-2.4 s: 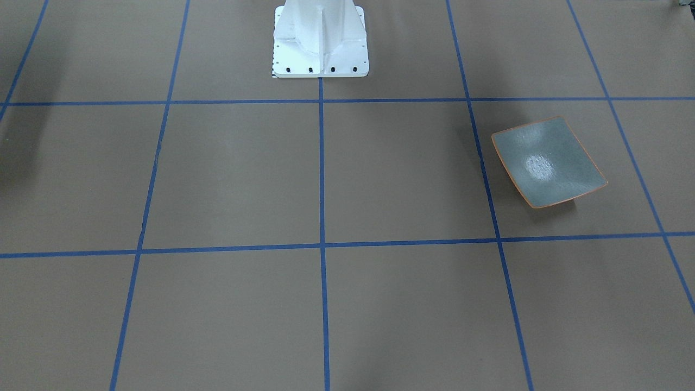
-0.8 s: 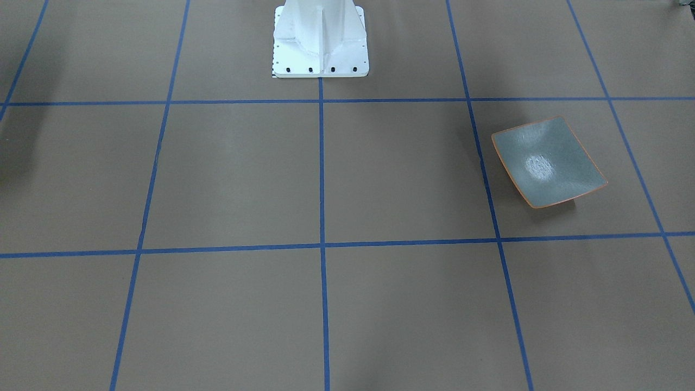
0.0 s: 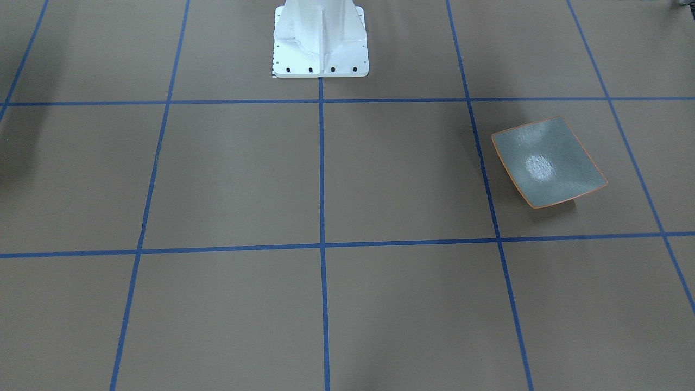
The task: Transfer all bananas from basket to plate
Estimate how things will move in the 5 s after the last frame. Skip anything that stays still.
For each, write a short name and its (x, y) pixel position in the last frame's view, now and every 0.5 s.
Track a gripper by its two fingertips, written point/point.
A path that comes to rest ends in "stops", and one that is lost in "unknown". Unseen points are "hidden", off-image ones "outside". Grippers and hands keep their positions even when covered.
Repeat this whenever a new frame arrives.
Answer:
yellow banana with dark tip: hidden hidden hidden (7, 184) (88, 187) (175, 190) (237, 170) (275, 148) (284, 143) (292, 137) (300, 131)
robot's left gripper: outside outside outside outside/(671, 140) (608, 170)/(569, 161) (504, 188)/(468, 174) (450, 180)/(418, 167) (382, 159)/(355, 145) (356, 149)/(334, 131) (337, 149)/(316, 130) (327, 151)/(306, 133)
robot's right gripper: outside outside outside outside (110, 207)/(91, 205) (194, 186)/(175, 187) (247, 154)/(228, 157) (288, 133)/(270, 138) (293, 130)/(277, 133) (305, 120)/(289, 123) (313, 112)/(297, 115)

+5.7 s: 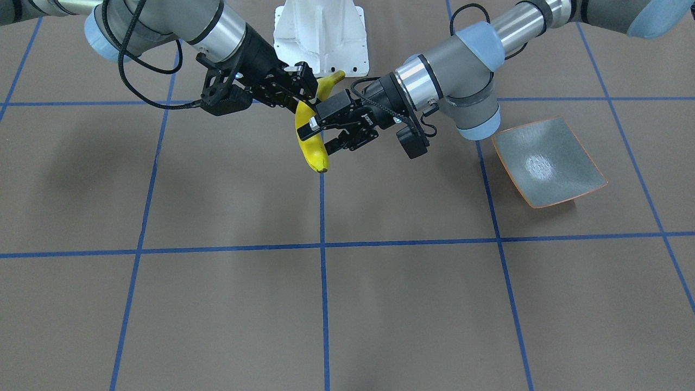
yellow banana with dark tip: (311, 123) (310, 122) (310, 120) (323, 123) (388, 140) (472, 149) (544, 157) (553, 156) (562, 156) (558, 160) (546, 166)
robot's left gripper: (321, 153)/(301, 136) (318, 154)/(299, 140) (309, 149)/(299, 141) (315, 151)/(305, 143) (393, 174)/(385, 168) (511, 190)/(501, 186) (568, 178)/(558, 176) (575, 176)/(565, 175) stops
robot's right gripper: (320, 109)/(303, 113) (320, 109)/(304, 113) (321, 109)/(304, 113) (319, 99)/(285, 108) (263, 130)/(230, 135) (215, 168)/(183, 167) (200, 181)/(169, 178) (196, 185)/(165, 181) (195, 186)/(165, 181) (195, 186)/(165, 181) (188, 188)/(157, 183)

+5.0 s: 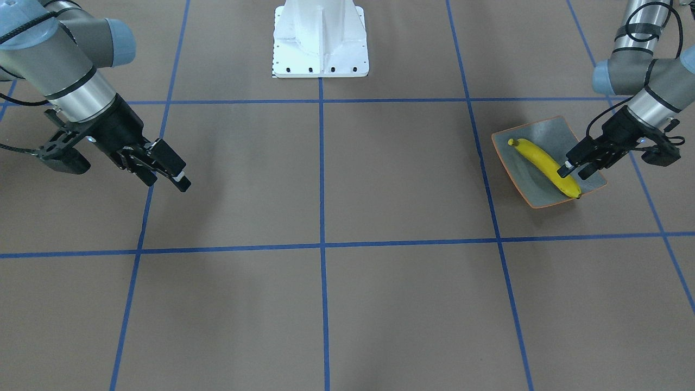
robot's left gripper: (579, 179)/(560, 177) (620, 185)/(596, 180) (663, 195)/(628, 189) (667, 198)/(630, 191) stops
robot's right gripper: (186, 188)/(156, 184) (94, 201)/(58, 198) outside outside outside outside outside outside outside outside outside

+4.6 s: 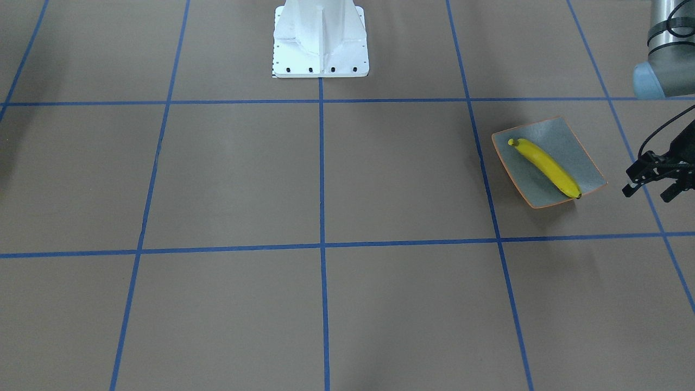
bright yellow banana: hidden hidden hidden hidden (255, 166) (279, 160) (317, 150) (326, 152) (336, 154) stops
robot's left gripper: (663, 200)/(627, 195) (661, 201)/(625, 196) (638, 224)/(603, 221) (554, 235)/(522, 231) (481, 215)/(452, 205) (419, 185)/(392, 171) (380, 171)/(351, 153) (356, 165)/(327, 145) (350, 162)/(323, 145) (342, 161)/(325, 150) (342, 161)/(330, 153)
robot's right gripper: outside outside outside (122, 193)/(106, 194) (243, 157)/(227, 162) (295, 140)/(280, 147) (328, 129)/(312, 137) (340, 128)/(324, 136) (345, 134)/(329, 142) (347, 131)/(331, 139) (340, 122)/(314, 138)

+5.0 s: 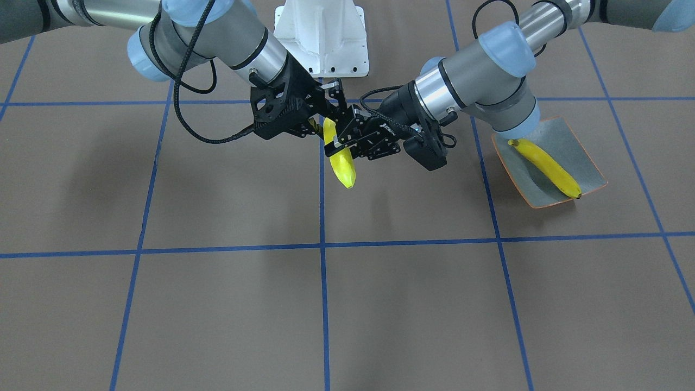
bright yellow banana: (339, 150) (419, 162) (499, 174) (548, 170) (567, 161) (577, 154) (571, 156) (566, 158) stops
robot's left gripper: (342, 161)/(330, 153) (410, 170)/(399, 166) (504, 188)/(494, 189) (567, 181)/(558, 187) (591, 170)/(583, 180) (593, 163)/(585, 174) (586, 161)/(578, 171) (590, 151)/(572, 174) (584, 147)/(561, 172) (557, 157)/(531, 177) (544, 166)/(516, 185)
robot's right gripper: (338, 121)/(312, 137) (274, 125)/(238, 144) (231, 149)/(195, 162) (219, 163)/(182, 173) (217, 171)/(180, 180) (218, 172)/(181, 180) (215, 172)/(178, 180) (215, 172)/(178, 180) (212, 174)/(175, 181) (165, 189)/(128, 192) (29, 203)/outside

